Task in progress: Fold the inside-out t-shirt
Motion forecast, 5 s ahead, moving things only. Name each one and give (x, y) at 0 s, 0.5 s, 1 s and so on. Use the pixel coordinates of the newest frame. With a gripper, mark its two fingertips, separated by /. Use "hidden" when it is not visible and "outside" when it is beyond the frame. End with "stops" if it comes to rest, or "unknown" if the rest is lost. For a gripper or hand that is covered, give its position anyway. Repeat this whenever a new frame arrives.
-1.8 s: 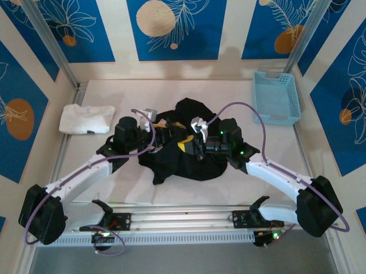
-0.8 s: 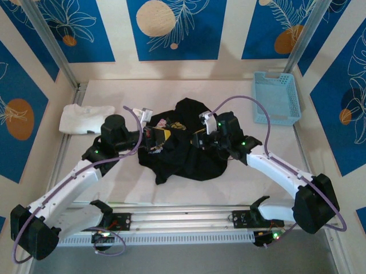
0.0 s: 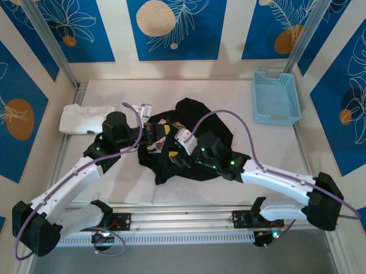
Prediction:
robot's left gripper: (169, 127)/(169, 127) (158, 124)/(158, 124) (151, 137)/(160, 139) (156, 139)/(159, 139) (162, 140)/(165, 140) (165, 137)/(169, 138) (167, 137)/(167, 137) (161, 132)/(161, 132) (153, 135)/(153, 135) (156, 134)/(156, 134) (158, 134)/(158, 134)
robot's right gripper: (171, 152)/(179, 141) (178, 140)/(178, 140) (175, 135)/(175, 135) (176, 134)/(176, 134) (178, 134)/(178, 134) (178, 134)/(178, 134) (182, 134)/(182, 134) (186, 135)/(186, 135) (187, 137)/(188, 136) (181, 146)/(188, 140) (180, 141)/(183, 137)

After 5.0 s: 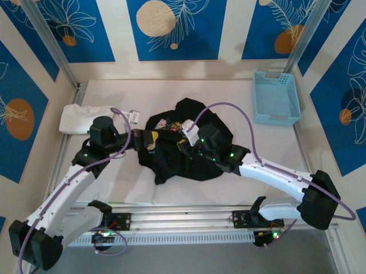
robot's left gripper: (158, 134)/(158, 134) (165, 142)/(165, 142) (171, 148)/(174, 151) (165, 149)/(170, 152) (172, 150)/(178, 155) (183, 152)/(183, 152) (178, 143)/(178, 143) (178, 143)/(178, 143) (177, 143)/(177, 143) stops
robot's right gripper: (179, 141)/(184, 137) (188, 130)/(188, 130) (192, 128)/(192, 128) (196, 127)/(196, 127) (195, 127)/(195, 127) (193, 127)/(193, 127) (190, 130)/(193, 129) (197, 130)/(204, 128) (185, 145)/(189, 142) (184, 143)/(185, 142) (189, 143)/(189, 143)

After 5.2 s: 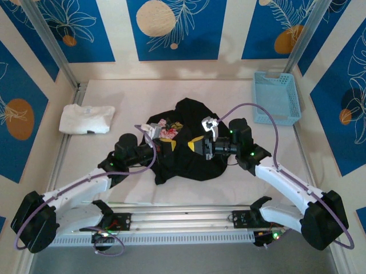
robot's left gripper: (174, 142)/(174, 142) (171, 142)/(171, 142) (165, 142)/(170, 145) (171, 146)/(177, 152) (172, 159)/(178, 166) (179, 151)/(186, 165) (186, 148)/(191, 159) (190, 153)/(190, 154) (169, 140)/(169, 140) (131, 131)/(131, 131) (133, 135)/(133, 135)
robot's right gripper: (189, 143)/(189, 143) (191, 143)/(191, 143) (191, 139)/(191, 139) (185, 145)/(185, 145) (193, 163)/(193, 163) (192, 157)/(192, 157) (192, 154)/(192, 154) (192, 154)/(192, 154) (210, 135)/(220, 134) (195, 136)/(205, 135) (199, 134)/(199, 134)

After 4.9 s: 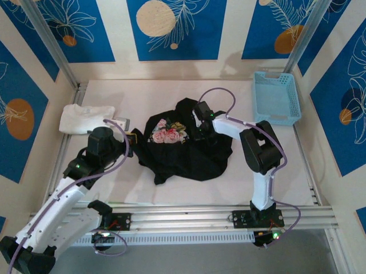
black floral-print t-shirt: (184, 143) (182, 143) (177, 144) (171, 145) (168, 145) (169, 144) (169, 144) (169, 144) (169, 144) (169, 143) (168, 133)
robot's left gripper: (134, 135)/(134, 135) (120, 117)/(120, 117) (100, 99)/(100, 99) (106, 110)/(106, 110) (109, 110)/(109, 110) stops
robot's right gripper: (197, 136)/(198, 136) (231, 102)/(231, 102) (226, 107)/(226, 107) (209, 114)/(214, 115) (199, 140)/(207, 138) (206, 146)/(214, 144) (210, 141)/(215, 141) (211, 143)/(213, 143) (218, 122)/(218, 122) (211, 122)/(211, 122) (214, 127)/(214, 127)

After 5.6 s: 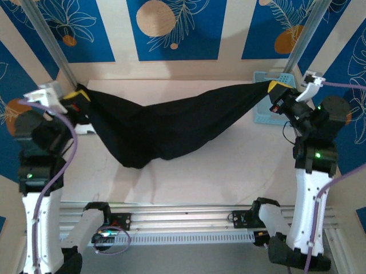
black floral-print t-shirt: (166, 122) (162, 120) (147, 99) (130, 72) (153, 116) (167, 130) (165, 135) (164, 135) (164, 136) (165, 136) (170, 138)
robot's left gripper: (83, 91)/(83, 91) (9, 56)/(9, 56) (71, 30)/(71, 30) (15, 17)/(15, 17) outside (75, 8)/(75, 8) (114, 66)/(124, 65) (115, 81)/(127, 74) (131, 127)/(141, 120) stops
robot's right gripper: (273, 82)/(273, 82) (297, 75)/(297, 75) (258, 56)/(258, 56) (283, 53)/(283, 53) (326, 59)/(326, 59) (273, 45)/(273, 45) (225, 71)/(232, 71) (223, 98)/(233, 99) (208, 122)/(216, 125) (215, 119)/(221, 123) (220, 123)/(226, 127)

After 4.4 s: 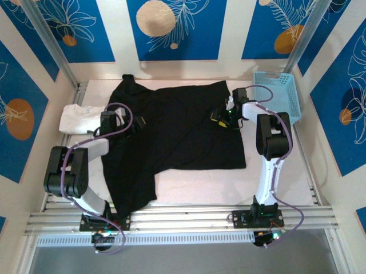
black floral-print t-shirt: (164, 136) (169, 137) (173, 139) (173, 139) (172, 139) stops
robot's left gripper: (132, 128)/(143, 122) (130, 128)/(141, 121) (128, 130)/(140, 123) (129, 124)/(140, 118) (117, 127)/(128, 119) (120, 126)/(128, 117) (147, 135)/(156, 130) (144, 140)/(155, 135) (142, 144)/(153, 140) (135, 164)/(148, 162) (123, 191)/(132, 187)
robot's right gripper: (213, 119)/(219, 123) (218, 122)/(224, 126) (230, 124)/(236, 127) (224, 120)/(231, 123) (229, 126)/(236, 130) (228, 128)/(236, 131) (239, 151)/(247, 156) (247, 166)/(255, 172) (245, 168)/(251, 173) (244, 166)/(244, 166) (238, 160)/(238, 160)

